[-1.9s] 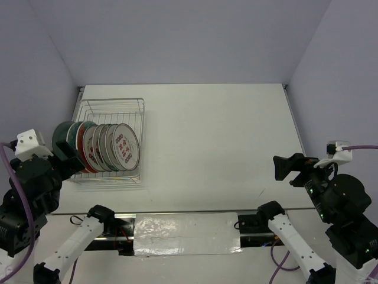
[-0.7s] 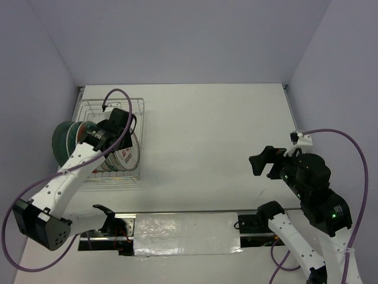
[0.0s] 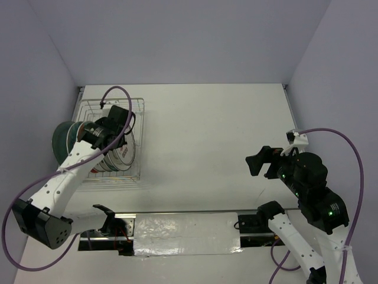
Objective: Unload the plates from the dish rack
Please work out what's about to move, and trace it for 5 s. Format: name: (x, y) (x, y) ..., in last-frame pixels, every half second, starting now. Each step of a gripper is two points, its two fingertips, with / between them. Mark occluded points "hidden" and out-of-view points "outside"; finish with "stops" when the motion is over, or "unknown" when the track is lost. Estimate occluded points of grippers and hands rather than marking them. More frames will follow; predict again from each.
white plate with red characters: (123, 141) (134, 109) (173, 128) (184, 129) (193, 115) (188, 115) stops
white plate with thin dark rim: (119, 147) (119, 147) (119, 147) (119, 147) (119, 147) (119, 147) (119, 147) (119, 147) (120, 143) (136, 127) (163, 133)
robot's left gripper: (112, 141)/(113, 140) (115, 114)/(117, 114) (157, 132)/(158, 132) (152, 129)/(166, 130) (105, 129)/(128, 123) (99, 133)/(123, 129) (102, 139)/(120, 136) (101, 145)/(113, 143) (106, 142)/(107, 142) (105, 120)/(106, 120) (144, 135)/(145, 135)
robot's right gripper: (247, 157)/(268, 156) (230, 148)/(246, 146) (207, 137)/(215, 135) (203, 133)/(203, 133) (207, 119)/(207, 119) (198, 116)/(203, 120) (215, 113)/(231, 121) (208, 140)/(226, 143) (207, 140)/(225, 143) (191, 141)/(206, 142) (175, 141)/(180, 139)

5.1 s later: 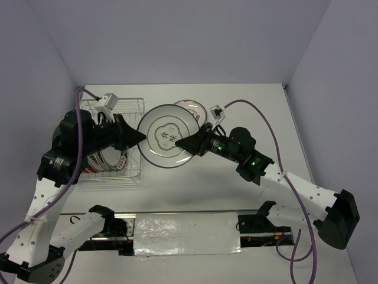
white plate with thin dark rim: (168, 136) (184, 114) (189, 111) (190, 114) (190, 115) stops
white plate with green lettered border: (113, 147) (113, 147) (113, 147) (113, 147) (113, 147) (113, 147) (113, 147) (112, 146) (111, 133) (151, 134) (168, 138)
robot's left gripper: (144, 135)/(145, 135) (108, 137)/(130, 132) (86, 142)/(111, 137) (81, 145)/(106, 140) (85, 146)/(110, 142) (88, 150)/(112, 146) (95, 145)/(112, 142) (100, 146)/(102, 146) (93, 132)/(95, 132) (125, 135)/(126, 135) (133, 136)/(149, 135)
robot's right gripper: (176, 141)/(179, 140) (191, 125)/(192, 126) (195, 109)/(196, 110) (188, 115)/(203, 121) (191, 121)/(209, 121) (197, 134)/(215, 132) (192, 135)/(211, 132) (194, 142)/(213, 139) (194, 144)/(212, 141) (180, 139)/(189, 134) (186, 133)/(186, 133)

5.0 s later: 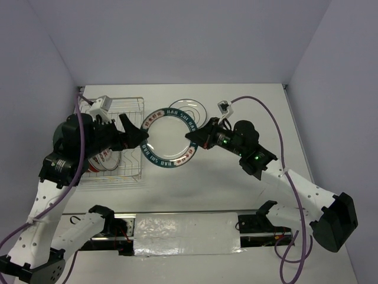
white plate with green lettered border: (169, 138) (190, 113) (189, 112) (186, 115) stops
white plate with red characters: (106, 147) (106, 147) (106, 147) (106, 147) (106, 147) (106, 146) (101, 138) (121, 126) (164, 133) (189, 119) (189, 112)
robot's left gripper: (130, 136)/(147, 134) (91, 144)/(114, 137) (85, 149)/(109, 143) (84, 150)/(108, 144) (89, 146)/(109, 142) (92, 147)/(105, 144) (92, 146)/(94, 146) (108, 130)/(110, 130) (145, 140)/(146, 140) (118, 137)/(137, 133) (96, 142)/(119, 137)
robot's right gripper: (187, 133)/(188, 133) (204, 115)/(204, 115) (193, 104)/(206, 111) (192, 123)/(209, 123) (201, 120)/(221, 118) (198, 136)/(218, 133) (195, 140)/(214, 137) (177, 140)/(189, 136) (178, 133)/(184, 131) (204, 122)/(204, 122) (203, 113)/(204, 113)

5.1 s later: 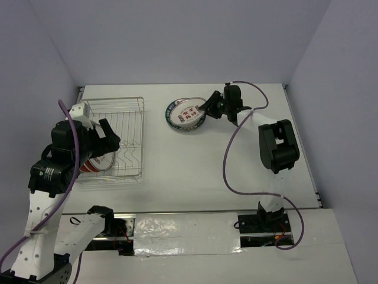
white plate with red characters: (99, 148) (99, 148) (99, 148) (99, 148) (99, 148) (99, 148) (102, 146) (100, 141) (127, 123) (161, 136) (173, 128)
robot's left gripper: (96, 143)/(119, 138) (89, 149)/(112, 143) (80, 152)/(105, 145) (88, 143)/(103, 140) (80, 143)/(95, 139) (83, 146)/(94, 144) (91, 145)/(94, 144) (93, 141)/(95, 141) (105, 121)/(106, 121) (141, 139)/(143, 139) (112, 137)/(133, 133)
robot's right gripper: (199, 108)/(204, 112) (187, 104)/(202, 107) (197, 121)/(213, 122) (192, 124)/(209, 123) (193, 140)/(209, 138) (189, 140)/(205, 138) (189, 141)/(204, 138) (187, 142)/(203, 139) (178, 147)/(191, 141) (178, 139)/(188, 135) (200, 124)/(200, 124)

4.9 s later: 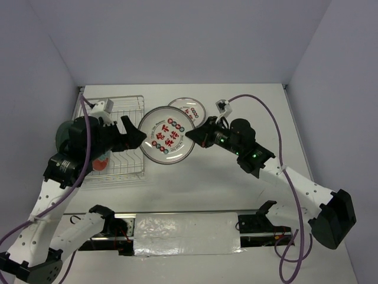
white plate with red characters: (167, 135) (191, 108) (190, 111) (183, 112) (187, 113) stops
red plate with teal flower: (95, 145) (95, 145) (95, 145) (95, 145) (95, 145) (95, 145) (97, 144) (98, 143) (101, 128) (126, 113) (163, 126)
red plate with teal flower: (87, 146) (87, 146) (87, 146) (87, 146) (87, 146) (87, 146) (90, 145) (92, 144) (100, 144) stops
dark green plate: (73, 147) (73, 147) (73, 147) (73, 147) (73, 147) (73, 147) (77, 146) (81, 146) (88, 146) stops
wire dish rack: (110, 138) (110, 138) (110, 138) (110, 138) (110, 138) (110, 138) (113, 137) (115, 136) (122, 137) stops
robot's left gripper: (126, 136)/(145, 134) (78, 138)/(103, 130) (70, 143)/(97, 135) (74, 145)/(101, 138) (74, 145)/(99, 137) (78, 139)/(94, 134) (85, 144)/(87, 144) (89, 138)/(89, 138) (89, 130)/(89, 130) (107, 125)/(108, 125) (142, 135)/(144, 134)
robot's right gripper: (188, 132)/(188, 132) (206, 111)/(206, 111) (198, 108)/(207, 113) (191, 118)/(205, 120) (201, 118)/(216, 118) (197, 134)/(211, 133) (195, 137)/(209, 136) (194, 141)/(207, 140) (194, 139)/(208, 138) (182, 137)/(191, 130) (190, 126)/(190, 126)

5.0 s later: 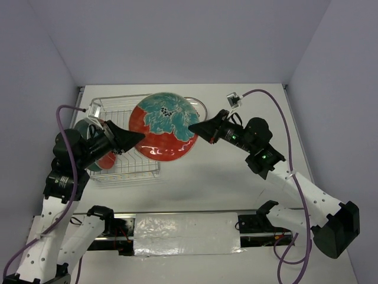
red plate with teal flower: (164, 127) (201, 120) (207, 142) (205, 153) (207, 160) stops
red plate with teal flower: (102, 144) (102, 144) (102, 144) (102, 144) (102, 144) (102, 144) (102, 144) (98, 133) (114, 120) (160, 143) (168, 146)
robot's left gripper: (141, 134)/(144, 134) (84, 131)/(105, 125) (70, 144)/(95, 136) (77, 148)/(101, 142) (74, 150)/(99, 142) (82, 143)/(99, 138) (88, 144)/(93, 142) (87, 142)/(88, 142) (89, 119)/(90, 119) (138, 142)/(138, 142) (143, 144)/(143, 145)
robot's right gripper: (190, 126)/(190, 126) (220, 124)/(221, 124) (223, 149)/(223, 149) (222, 157)/(222, 158) (225, 160)/(236, 167) (233, 152)/(248, 157) (230, 157)/(245, 161) (230, 156)/(244, 160) (220, 153)/(231, 154) (210, 149)/(216, 144) (192, 152)/(193, 152)

